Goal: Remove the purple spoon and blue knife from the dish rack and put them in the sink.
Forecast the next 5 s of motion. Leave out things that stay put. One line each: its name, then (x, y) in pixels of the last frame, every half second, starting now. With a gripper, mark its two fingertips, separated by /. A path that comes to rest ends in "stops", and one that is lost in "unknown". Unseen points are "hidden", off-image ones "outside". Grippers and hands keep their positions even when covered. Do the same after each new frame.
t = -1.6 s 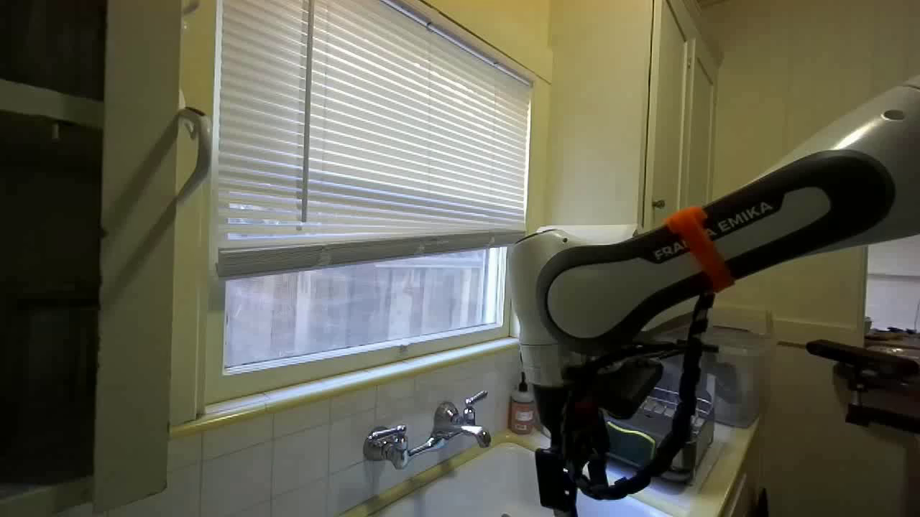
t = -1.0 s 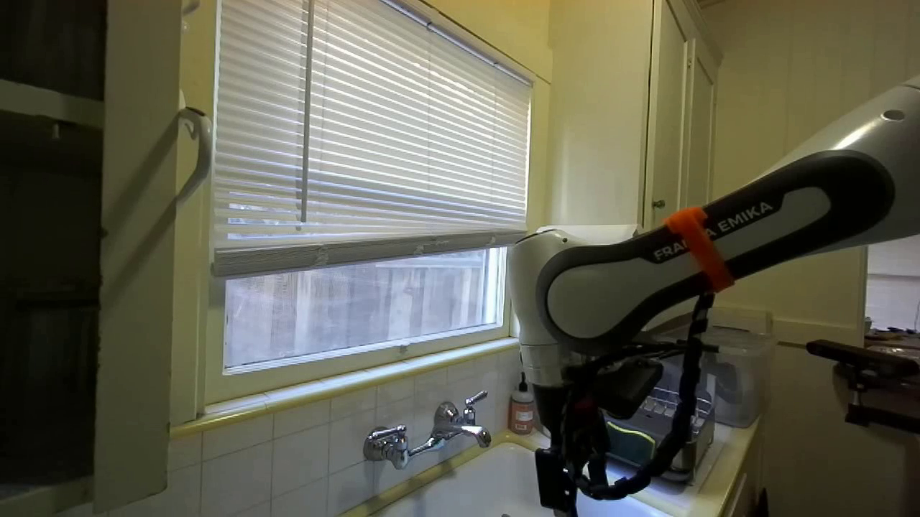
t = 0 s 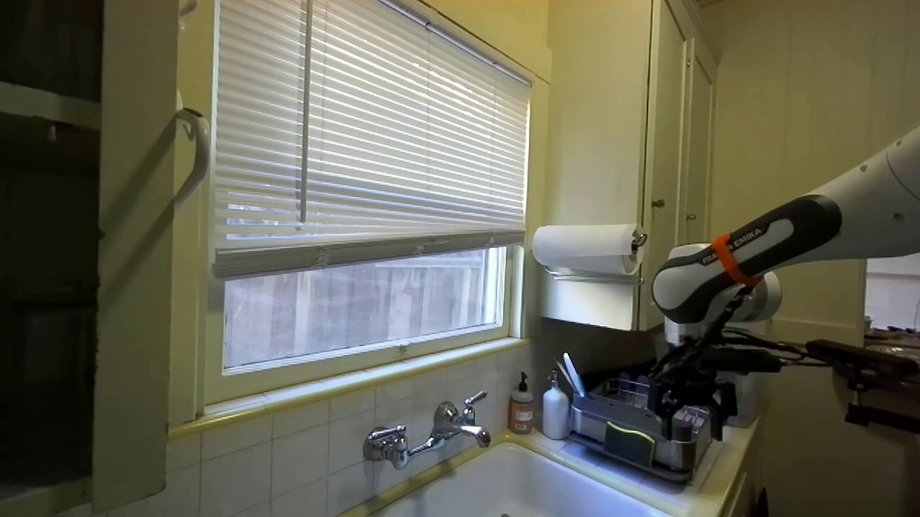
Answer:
purple spoon: hidden hidden hidden hidden hidden hidden hidden hidden (671, 405) (658, 392) (621, 429)
gripper: (716, 439)/(670, 439) (750, 397)/(702, 392) (748, 393)/(700, 384) (734, 409)/(690, 394) (719, 417)/(678, 403) (718, 431)/(679, 418) (707, 424)/(680, 415) (688, 423)/(685, 421) (699, 390)/(695, 389) (692, 362)/(688, 361) (638, 408)/(634, 407)

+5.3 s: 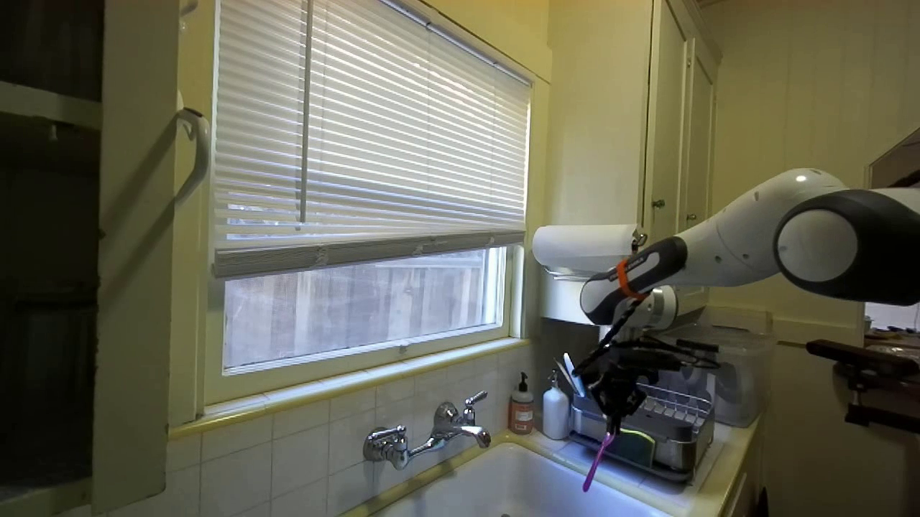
purple spoon: (598, 461) (586, 473) (554, 496) (546, 516) hidden hidden hidden hidden hidden hidden hidden
gripper: (616, 435)/(612, 435) (610, 440)/(607, 440) (568, 471)/(565, 472) (554, 513)/(552, 513) (571, 512)/(565, 514) (573, 446)/(558, 459) (591, 405)/(565, 416) (631, 418)/(598, 425) (620, 403)/(585, 406) (610, 387)/(577, 385) (612, 371)/(581, 369)

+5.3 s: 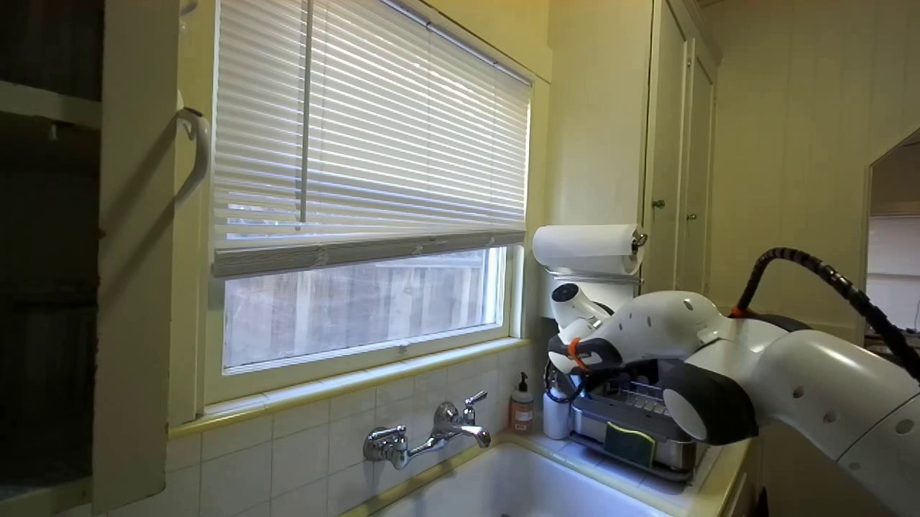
blue knife: (576, 381) (576, 381) (576, 381) (580, 382) (586, 358) (566, 354) (548, 423) (557, 500) hidden hidden hidden
gripper: (607, 369)/(577, 369) (604, 373)/(574, 373) (595, 383)/(576, 383) (587, 383)/(585, 383) (589, 338)/(588, 338) (577, 317)/(575, 317) (539, 391)/(537, 391) (559, 483)/(557, 483) (576, 516)/(574, 516) (583, 503)/(581, 503) (553, 481)/(551, 481)

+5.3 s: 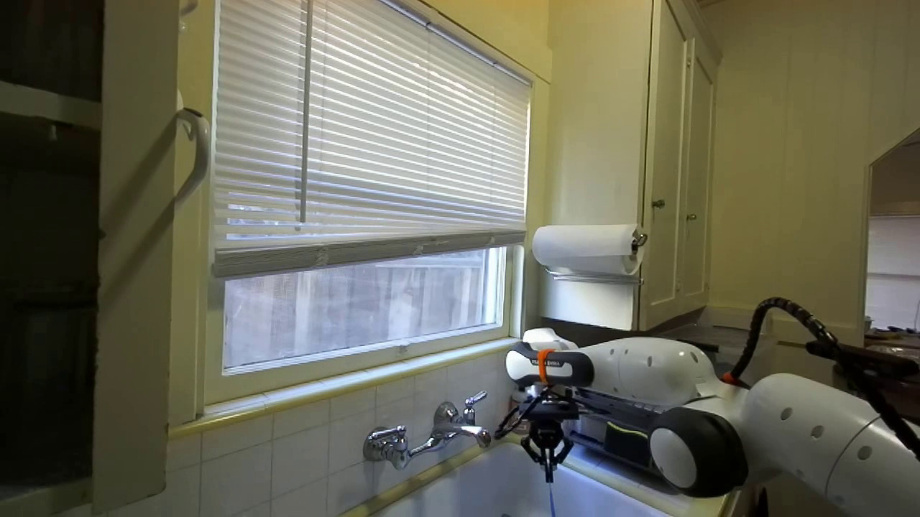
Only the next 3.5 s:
gripper: (553, 481)/(551, 481) (554, 494)/(552, 494) (560, 515)/(558, 515) outside outside/(572, 515) (577, 480)/(548, 476) (580, 409)/(547, 409) unknown

